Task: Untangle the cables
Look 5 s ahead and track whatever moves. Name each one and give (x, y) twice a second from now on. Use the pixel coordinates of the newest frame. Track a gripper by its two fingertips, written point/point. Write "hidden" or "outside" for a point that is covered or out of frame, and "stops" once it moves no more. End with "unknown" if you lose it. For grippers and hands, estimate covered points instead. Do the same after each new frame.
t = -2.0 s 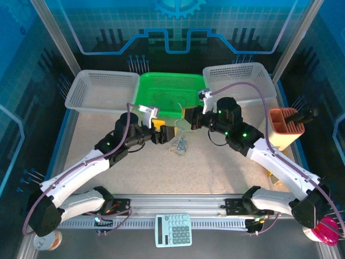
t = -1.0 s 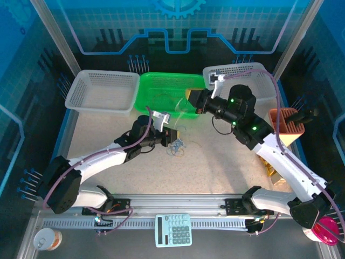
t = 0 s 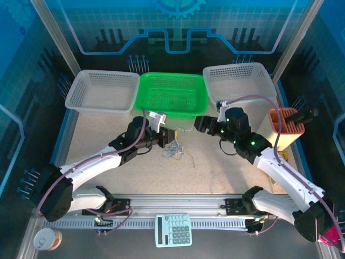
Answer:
white cable: (181, 135) (181, 132) (182, 132) (185, 125) (191, 109) (192, 104) (188, 88) (198, 89) (205, 81) (213, 78) (220, 76)
blue cable: (172, 151) (172, 148) (172, 148) (172, 151) (180, 156) (179, 155) stops
tangled bundle of cables: (174, 150) (174, 147) (175, 148) (175, 149) (183, 146) stops
robot's left gripper: (176, 132)/(177, 132) (177, 128)/(178, 129) (178, 129)/(178, 129) (178, 130)/(178, 131) (177, 140)/(179, 140) (176, 140)/(180, 142) (172, 135)/(181, 139) (167, 131)/(179, 136) (157, 123)/(172, 127) (153, 119)/(169, 121) (154, 119)/(169, 120)
robot's right gripper: (196, 119)/(208, 120) (194, 124)/(206, 129) (191, 119)/(201, 125) (192, 107)/(192, 108) (200, 71)/(200, 71) (199, 67)/(199, 68) (201, 49)/(201, 49) (213, 41)/(213, 41) (223, 38)/(223, 38) (229, 37)/(230, 38) (233, 36)/(233, 36)

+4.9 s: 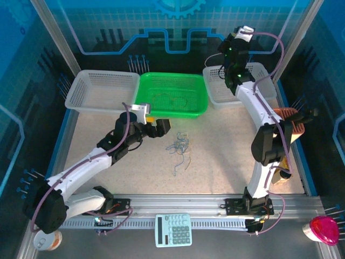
white cable: (219, 76) (225, 78) (231, 81) (232, 84) stops
robot's left gripper: (154, 119)/(169, 120) (154, 119)/(169, 120) (153, 118)/(168, 119) (152, 116)/(166, 118) (150, 124)/(165, 124) (148, 133)/(162, 134) (155, 153)/(167, 155) (163, 165)/(174, 168) (174, 163)/(183, 167) (171, 165)/(179, 168) (175, 167)/(175, 167)
robot's right gripper: (233, 35)/(233, 36) (235, 43)/(236, 43) (232, 61)/(233, 62) (235, 72)/(249, 79) (214, 66)/(229, 71) (191, 108)/(205, 108) (195, 141)/(208, 140) (201, 141)/(214, 141) stops

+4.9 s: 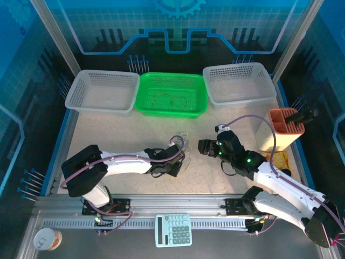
blue cable: (178, 153) (183, 147) (188, 140) (190, 138) (192, 127) (187, 120) (187, 117) (185, 118) (184, 115) (185, 108) (181, 89)
yellow cable: (185, 149) (189, 150) (194, 152) (196, 148) (197, 147) (189, 144) (187, 143) (184, 145) (183, 150) (187, 155) (196, 156)
tangled bundle of cables: (181, 144) (185, 145) (189, 147) (192, 145) (197, 144) (188, 138) (187, 134) (184, 137) (183, 144) (185, 150) (189, 150)
robot's left gripper: (175, 167)/(175, 167) (185, 139)/(185, 139) (187, 126)/(188, 126) (192, 121)/(192, 121) (185, 102)/(186, 103) (182, 92)/(182, 92) (181, 91)/(182, 91) (183, 90)/(183, 90) (183, 91)/(183, 91) (177, 81)/(177, 81) (170, 71)/(170, 71)
robot's right gripper: (201, 142)/(215, 143) (198, 142)/(211, 141) (191, 138)/(204, 134) (185, 130)/(195, 126) (190, 142)/(199, 140) (193, 144)/(196, 143) (194, 141)/(204, 138) (194, 129)/(205, 125) (176, 120)/(182, 117) (182, 137)/(187, 136) (181, 141)/(191, 138)

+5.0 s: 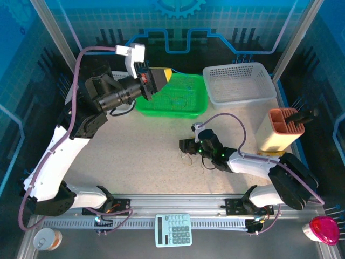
blue cable: (181, 89) (135, 84) (123, 83) (114, 85) (116, 94) stops
robot's left gripper: (170, 71)/(170, 71) (137, 66)/(138, 66) (110, 60)/(110, 59) (106, 64)/(107, 64) (101, 78)/(113, 69) (114, 83)/(128, 73) (143, 120)/(157, 116) (153, 128)/(168, 125) stops
robot's right gripper: (181, 141)/(191, 138) (182, 134)/(193, 130) (190, 134)/(202, 131) (200, 134)/(212, 132) (202, 137)/(214, 135) (202, 140)/(214, 139) (206, 152)/(218, 152) (202, 165)/(214, 164) (205, 166)/(213, 164) (208, 161)/(208, 161) (198, 141)/(208, 140)

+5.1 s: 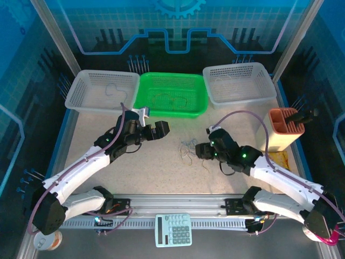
yellow cable: (197, 156) (197, 156) (197, 156) (196, 153) (194, 157) (194, 159) (194, 159) (194, 159) (194, 159) (193, 157) (188, 147)
robot's left gripper: (154, 129)/(169, 127) (155, 128)/(169, 125) (155, 128)/(169, 126) (155, 128)/(169, 126) (159, 133)/(173, 134) stops
robot's right gripper: (198, 147)/(211, 145) (204, 167)/(216, 165) (206, 167)/(206, 167) (203, 142)/(203, 142) (193, 110)/(193, 110) (202, 154)/(212, 151) (197, 161)/(209, 157) (199, 174)/(211, 170) (199, 173)/(206, 171) (200, 169)/(201, 168) (199, 130)/(199, 130)

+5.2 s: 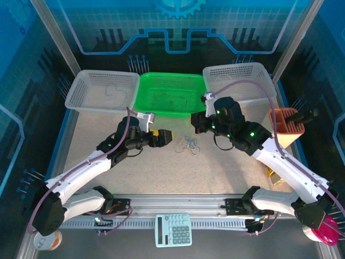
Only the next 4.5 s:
yellow cable: (185, 142) (178, 155) (178, 155) (178, 155) (178, 155) (178, 154) (180, 147) (181, 129) (181, 110) (182, 94)
tangled bundle of cables: (190, 146) (189, 146) (189, 146) (189, 146) (189, 146) (189, 146) (189, 146) (186, 147) (182, 148) (178, 149)
robot's left gripper: (160, 132)/(173, 134) (165, 129)/(178, 133) (156, 134)/(170, 136) (138, 135)/(152, 129) (130, 129)/(143, 120) (130, 129)/(142, 120) (131, 129)/(143, 120) (158, 133)/(169, 135) (178, 132)/(190, 139) (183, 134)/(191, 139)
robot's right gripper: (191, 116)/(191, 116) (185, 106)/(186, 106) (192, 150)/(200, 149) (167, 164)/(176, 155) (164, 172)/(169, 160) (163, 168)/(163, 165) (163, 140)/(163, 140) (179, 100)/(179, 100) (180, 87)/(180, 87) (189, 51)/(189, 51)

